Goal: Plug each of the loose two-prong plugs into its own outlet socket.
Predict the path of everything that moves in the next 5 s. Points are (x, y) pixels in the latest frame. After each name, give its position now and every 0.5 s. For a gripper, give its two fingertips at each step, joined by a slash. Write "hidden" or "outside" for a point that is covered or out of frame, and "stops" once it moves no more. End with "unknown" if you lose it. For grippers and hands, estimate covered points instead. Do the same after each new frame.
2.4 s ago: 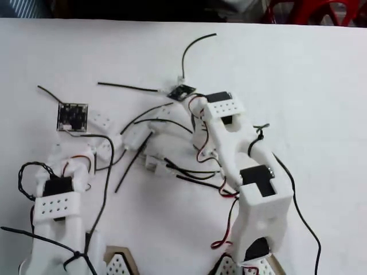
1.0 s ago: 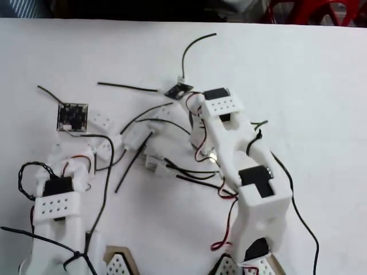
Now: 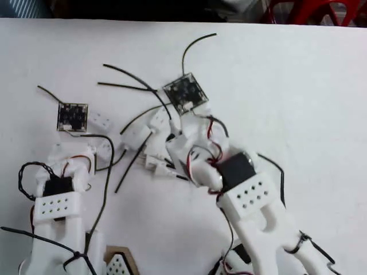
white two-prong plug with black cord: (175, 129) (169, 142) (169, 148) (179, 142) (185, 137) (204, 124) (221, 119) (221, 119) (226, 118) stops
white outlet socket with black cord: (161, 119) (161, 119) (161, 119) (161, 119) (161, 119) (161, 119) (161, 119) hidden hidden hidden (170, 138)
left gripper: (87, 156)/(95, 156) (120, 138)/(128, 137) (138, 129)/(145, 128) (132, 134)/(139, 132) (124, 138)/(131, 137) (138, 129)/(145, 129) (161, 121)/(169, 123) (158, 124)/(168, 128) (158, 130)/(173, 138) (159, 132)/(177, 143) (155, 125)/(171, 135)
right gripper: (170, 136)/(179, 131) (164, 145)/(175, 141) (164, 147)/(175, 144) (170, 137)/(182, 135) (173, 128)/(187, 125) (198, 121)/(209, 121) (216, 116)/(227, 117) (216, 116)/(227, 117) (221, 115)/(232, 116) stops

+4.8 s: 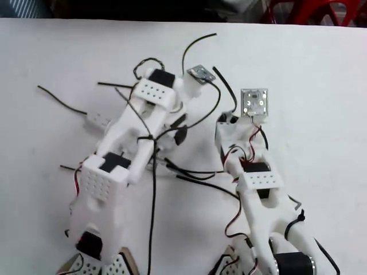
white two-prong plug with black cord: (228, 118) (228, 118) (228, 118) (222, 117) (200, 117) (180, 120) (179, 122) (179, 125) (179, 125) (179, 126) (180, 131)
left gripper: (159, 132)/(178, 144) (150, 115)/(161, 121) (139, 116)/(149, 118) (125, 121)/(133, 122) (108, 135)/(115, 135) (100, 143)/(107, 142) stops
right gripper: (222, 115)/(233, 116) (222, 114)/(233, 116) (222, 114)/(233, 116) (215, 114)/(226, 115) (192, 113)/(203, 113) (173, 115)/(183, 114) (173, 120)/(183, 117) (173, 124)/(183, 121) (173, 125)/(183, 121) (173, 127)/(183, 122) (174, 131)/(185, 127)

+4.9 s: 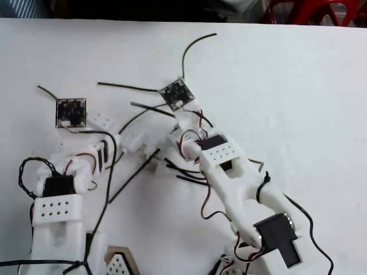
white two-prong plug with black cord: (180, 129) (182, 135) (180, 130) (189, 117) (222, 95) (239, 87) (240, 90) stops
white outlet socket with black cord: (173, 139) (173, 140) (172, 138) (180, 125) (211, 96) (229, 89) (231, 94) stops
left gripper: (100, 143)/(107, 142) (100, 143)/(107, 142) (100, 143)/(107, 142) (100, 143)/(107, 142) (100, 143)/(107, 142) (100, 143)/(107, 142) (99, 144)/(106, 142) (121, 155)/(128, 157) (144, 161)/(150, 171) (158, 158)/(163, 178) (164, 159)/(169, 177)
right gripper: (174, 130)/(185, 125) (177, 137)/(187, 132) (175, 133)/(185, 127) (184, 121)/(195, 116) (217, 97)/(227, 96) (233, 88)/(244, 89) (219, 98)/(236, 96) (233, 97)/(250, 100) (252, 93)/(266, 101) (258, 92)/(271, 101) (259, 92)/(272, 101)

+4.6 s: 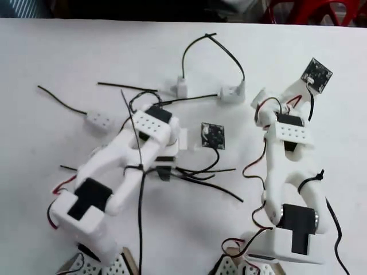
white two-prong plug with black cord: (163, 171) hidden hidden hidden (202, 153) (202, 153) (202, 153) (202, 153) (202, 153) (204, 155) (208, 156)
left gripper: (161, 158)/(165, 180) (165, 159)/(170, 177) (176, 158)/(182, 170) (191, 144)/(198, 151) (203, 129)/(221, 143) (193, 111)/(213, 125) (132, 127)/(163, 133) (99, 159)/(124, 161) (105, 171)/(128, 174) stops
right gripper: (259, 92)/(272, 101) (259, 92)/(272, 101) (263, 93)/(276, 102) (266, 93)/(278, 102) (266, 93)/(279, 102) (252, 106)/(267, 113) (218, 126)/(236, 127) (201, 137)/(220, 135) (196, 147)/(216, 143) (194, 152)/(215, 148) (199, 151)/(218, 147)

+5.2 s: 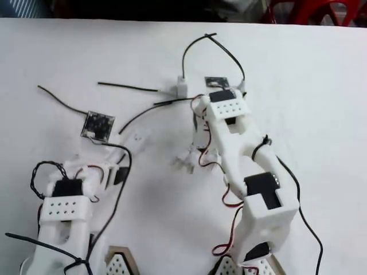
white two-prong plug with black cord: (210, 157) (209, 158) (209, 160) (210, 159) (214, 158) (214, 157) (211, 157) (213, 162) (213, 163) (219, 152) (201, 151)
left gripper: (105, 171)/(128, 174) (105, 171)/(128, 174) (105, 171)/(128, 174) (105, 171)/(128, 174) (105, 172)/(128, 175) (105, 172)/(128, 175) (105, 172)/(128, 175) (105, 172)/(128, 175) (105, 172)/(128, 175) (105, 172)/(128, 175) (103, 163)/(126, 165)
right gripper: (201, 150)/(220, 147) (202, 155)/(218, 151) (202, 157)/(216, 154) (205, 156)/(218, 153) (210, 152)/(222, 151) (210, 152)/(222, 150) (206, 154)/(219, 152) (209, 162)/(220, 158) (208, 164)/(219, 160) (213, 150)/(225, 148) (195, 152)/(206, 149)

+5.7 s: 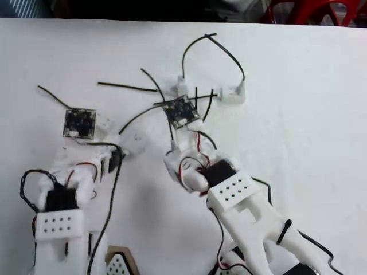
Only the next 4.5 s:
white two-prong plug with black cord: (175, 151) (164, 156) (157, 168) (166, 159) (176, 150) (185, 142) (197, 130) (200, 129) (200, 129) (205, 127)
left gripper: (100, 150)/(124, 151) (101, 139)/(132, 139) (101, 139)/(133, 139) (104, 140)/(134, 142) (107, 141)/(135, 145) (110, 142)/(136, 148) (127, 146)/(150, 157) (127, 141)/(146, 153) (123, 135)/(139, 146) (133, 158)/(143, 168)
right gripper: (169, 154)/(180, 150) (158, 159)/(170, 154) (151, 168)/(162, 161) (159, 157)/(171, 151) (167, 146)/(180, 142) (175, 135)/(189, 132) (187, 124)/(202, 123) (190, 122)/(205, 122) (190, 122)/(205, 122) (195, 120)/(211, 121)

